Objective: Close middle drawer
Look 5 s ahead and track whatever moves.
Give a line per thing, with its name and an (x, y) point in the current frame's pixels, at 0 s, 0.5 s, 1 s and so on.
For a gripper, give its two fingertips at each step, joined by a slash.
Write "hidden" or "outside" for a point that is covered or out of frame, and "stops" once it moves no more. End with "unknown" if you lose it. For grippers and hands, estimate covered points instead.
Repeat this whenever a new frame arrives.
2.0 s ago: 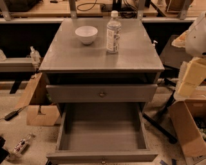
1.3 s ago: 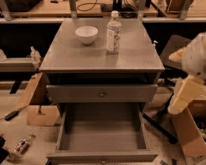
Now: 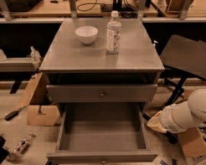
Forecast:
grey drawer with round knob: (103, 133) (103, 133) (103, 133) (103, 133) (103, 133) (103, 133) (102, 131) (102, 128) (103, 123) (102, 119) (102, 117)
robot gripper: (148, 123)/(148, 125) (145, 131)/(145, 133) outside outside outside (133, 164)/(133, 164) (124, 159)/(124, 162) (123, 157)/(123, 160) (121, 152)/(121, 154) (116, 142)/(117, 144) (116, 139)/(116, 141)

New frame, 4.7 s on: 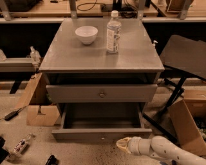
grey drawer with round knob: (102, 118) (102, 116) (102, 114) (102, 113) stops
robot gripper: (117, 142)/(117, 145) (115, 137)/(115, 139) (114, 133)/(114, 136) (114, 131)/(114, 134) (114, 131)/(113, 138) (114, 130)/(111, 144) (115, 130)/(110, 150) (115, 130)/(110, 147) (114, 130)/(110, 139) (112, 133)/(112, 135) (113, 134)/(112, 136)

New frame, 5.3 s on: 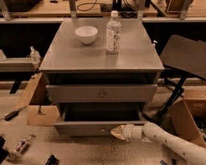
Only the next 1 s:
grey drawer with round knob: (102, 112) (102, 109) (102, 106)
robot gripper: (111, 131)/(111, 132) (111, 127)/(111, 129) (110, 122)/(110, 125)

